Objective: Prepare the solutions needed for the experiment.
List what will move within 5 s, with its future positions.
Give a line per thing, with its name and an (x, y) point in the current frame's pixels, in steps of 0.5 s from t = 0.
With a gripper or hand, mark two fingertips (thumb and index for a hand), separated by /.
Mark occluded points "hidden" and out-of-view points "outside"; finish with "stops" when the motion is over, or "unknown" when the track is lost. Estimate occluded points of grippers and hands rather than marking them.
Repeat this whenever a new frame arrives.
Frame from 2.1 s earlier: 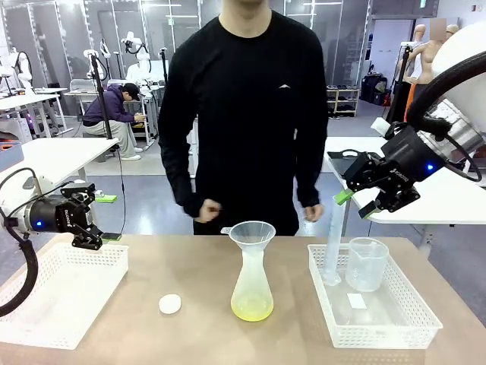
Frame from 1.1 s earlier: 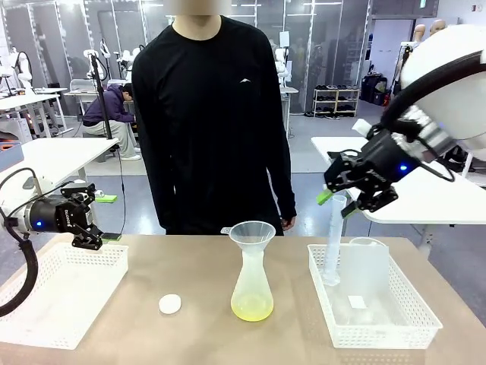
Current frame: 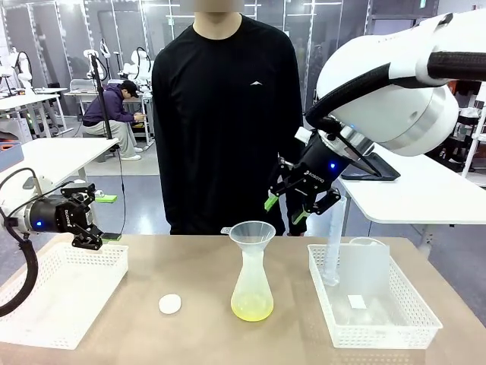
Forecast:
translucent plastic funnel: (251, 240) (251, 240) (251, 240) (251, 240) (250, 238) (247, 236) (251, 220) (255, 203) (259, 187) (319, 195) (370, 202)
hand on the right: (289, 237)/(293, 242) outside outside outside outside outside outside outside (287, 236)/(291, 241) (280, 228)/(285, 234) (260, 228)/(274, 241)
robot's right gripper: (292, 221)/(267, 208) (291, 228)/(267, 215) (281, 237)/(258, 224) (270, 240)/(257, 232) (264, 239)/(263, 238) (263, 239)/(262, 238) (266, 229)/(265, 228) (271, 205)/(270, 205) (277, 190)/(275, 189) (338, 199)/(337, 198) (397, 203)/(396, 202)

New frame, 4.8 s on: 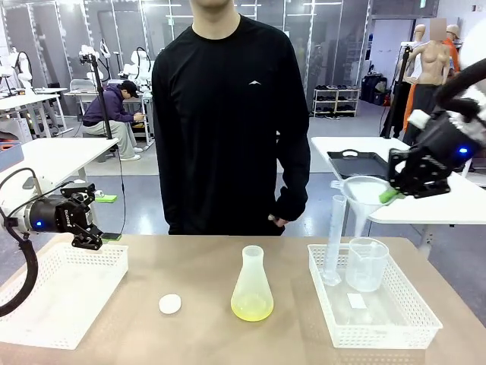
translucent plastic funnel: (364, 198) (378, 206) (372, 249) (366, 292) (377, 293) (380, 293) stops
conical flask with yellow liquid: (252, 289) (252, 289) (248, 274) (243, 259) (239, 253) (246, 229) (246, 228) (243, 229) (240, 230) (234, 234) (225, 260)
white screw cap: (170, 304) (170, 304) (170, 304) (170, 304) (170, 304) (171, 303) (228, 207) (241, 187) (239, 194) (232, 199) (221, 222)
hand on the left: outside outside outside (178, 238)/(175, 244) (178, 214)/(174, 218) (180, 281)/(176, 294) (228, 201)/(230, 211) (236, 177)/(237, 189) (231, 177)/(228, 192) (233, 191)/(233, 206) (232, 218)/(219, 231)
hand on the right: (270, 217)/(277, 225) (247, 245)/(270, 265) (242, 234)/(257, 252) (237, 224)/(243, 238) (239, 221)/(243, 237) (239, 197)/(250, 206) (240, 195)/(248, 208) (237, 198)/(246, 210) (233, 201)/(244, 209) (232, 202)/(239, 209) (248, 213)/(256, 217)
robot's right gripper: (384, 202)/(383, 201) (396, 212)/(394, 211) (390, 271)/(389, 270) (399, 285)/(381, 273) (400, 285)/(381, 272) (400, 285)/(381, 271) (396, 282)/(378, 268) (354, 252)/(345, 236) (340, 241)/(338, 224) (342, 238)/(341, 221) (341, 238)/(341, 221)

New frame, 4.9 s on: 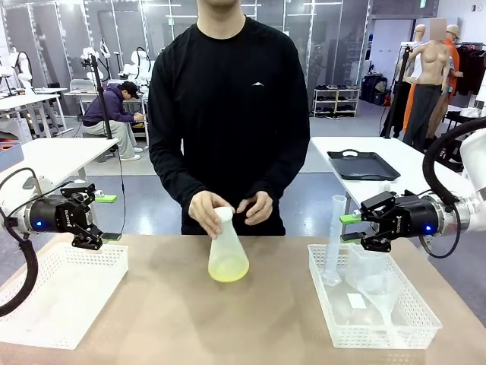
translucent plastic funnel: (381, 294) (381, 294) (381, 294) (381, 294) (381, 294) (381, 294) (381, 294) (381, 294) (381, 294) (373, 274) (358, 222)
conical flask with yellow liquid: (227, 252) (218, 294) stops
white screw cap: (222, 214) (217, 255) stops
white plastic basket: (371, 297) (371, 297) (371, 297) (371, 297) (371, 297) (371, 297) (371, 297) (371, 297) (370, 297) (363, 275) (349, 224)
translucent graduated cylinder: (334, 242) (334, 242) (334, 242) (334, 242) (334, 242) (334, 242) (334, 242) (334, 242) (334, 242) (331, 225) (324, 186)
translucent plastic beaker: (366, 265) (366, 265) (366, 265) (366, 265) (366, 265) (366, 265) (366, 265) (366, 265) (365, 264) (360, 246) (348, 202)
hand on the left: (233, 210)/(220, 222) (229, 250)/(213, 266) (189, 221)/(181, 224) outside outside (199, 236)/(193, 245) (240, 219)/(236, 226) (300, 239)/(302, 248) (350, 294)/(358, 311) (362, 289)/(371, 309) (353, 234)/(357, 248)
hand on the right: (238, 211)/(248, 214) (289, 224)/(290, 227) (282, 227)/(286, 233) (280, 224)/(282, 230) (278, 221)/(279, 226) (281, 216)/(284, 221) (285, 208)/(287, 212) (297, 205)/(295, 210) (315, 218)/(315, 226) (321, 223)/(332, 231) (316, 188)/(327, 195)
robot's left gripper: (116, 202)/(121, 236) (116, 202)/(121, 236) (116, 202)/(121, 236) (116, 202)/(121, 236) (116, 202)/(121, 236) (116, 203)/(120, 236) (124, 197)/(133, 217) (153, 200)/(172, 207) (154, 201)/(173, 207) (188, 194)/(206, 188) (202, 200)/(220, 193)

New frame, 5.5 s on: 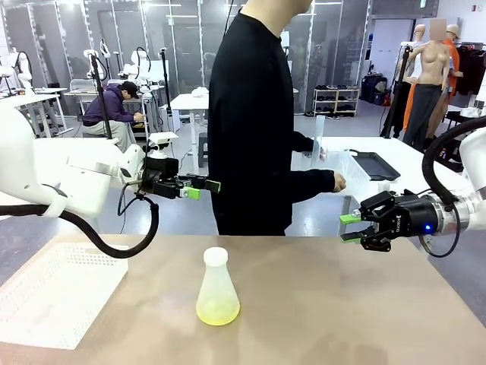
translucent plastic funnel: (342, 170) (354, 156) (365, 159) (367, 161) (368, 162) (369, 162) (372, 162) (378, 162) (383, 162) stops
white plastic basket: (334, 173) (346, 158) (358, 160) (361, 162) (362, 163) (363, 163) (366, 163) (371, 163) (377, 163) stops
translucent graduated cylinder: (317, 146) (331, 133) (344, 137) (347, 140) (348, 141) (348, 141) (351, 141) (356, 141) (360, 141) stops
translucent plastic beaker: (336, 158) (347, 146) (360, 150) (363, 153) (363, 154) (364, 154) (366, 154) (371, 154) (376, 154) stops
black tray with handles: (363, 166) (363, 166) (363, 166) (363, 166) (363, 166) (363, 166) (366, 166) (371, 167) (377, 168) stops
hand on the left: (344, 180)/(344, 187) (359, 161)/(359, 167) (367, 160)/(366, 165) (370, 162)/(368, 168) (371, 164)/(368, 171) (372, 166)/(369, 177) (377, 167)/(374, 179) (385, 166)/(381, 180) (393, 165)/(388, 180) stops
hand on the right: (310, 154)/(323, 158) (325, 140)/(335, 145) (342, 141)/(349, 146) (346, 143)/(352, 149) (346, 144)/(353, 149) (347, 144)/(354, 150) outside outside outside outside outside
robot's left gripper: (201, 196)/(219, 188) (195, 222)/(219, 205) (193, 227)/(220, 211) (196, 235)/(222, 218) (196, 257)/(224, 240) (198, 264)/(227, 248) (199, 274)/(230, 258) (204, 276)/(235, 260) (210, 275)/(241, 259) (213, 279)/(244, 264) (217, 276)/(240, 265)

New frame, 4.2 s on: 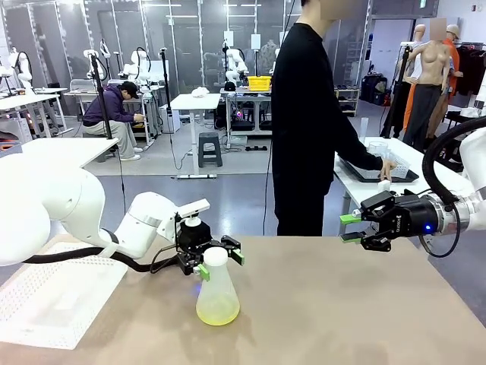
conical flask with yellow liquid: (218, 294) (219, 293) (219, 293) (221, 290) (217, 277) (203, 242) (162, 211) (110, 198) (73, 205) (63, 225) (67, 250)
white screw cap: (216, 255) (218, 255) (220, 255) (218, 252) (218, 238) (205, 202) (161, 171) (102, 158) (57, 165) (47, 187) (54, 214)
robot's left gripper: (211, 278)/(242, 262) (213, 278)/(243, 263) (221, 276)/(238, 268) (229, 273)/(232, 271) (228, 269)/(236, 265) (221, 232)/(229, 229) (174, 187)/(183, 184) (114, 173)/(122, 169) (71, 176)/(78, 172) (67, 196)/(73, 192) (72, 227)/(79, 223)

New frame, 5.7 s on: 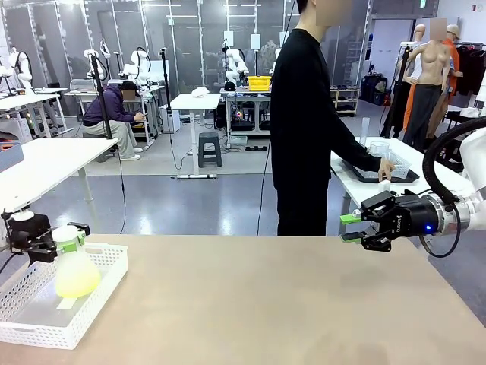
robot's left gripper: (82, 248)/(89, 243) (80, 255)/(90, 247) (67, 260)/(89, 243) (59, 260)/(84, 241) (58, 259)/(84, 239) (57, 260)/(83, 239) (26, 249)/(54, 232) outside/(29, 239) outside/(12, 261) outside/(18, 263) outside/(18, 264)

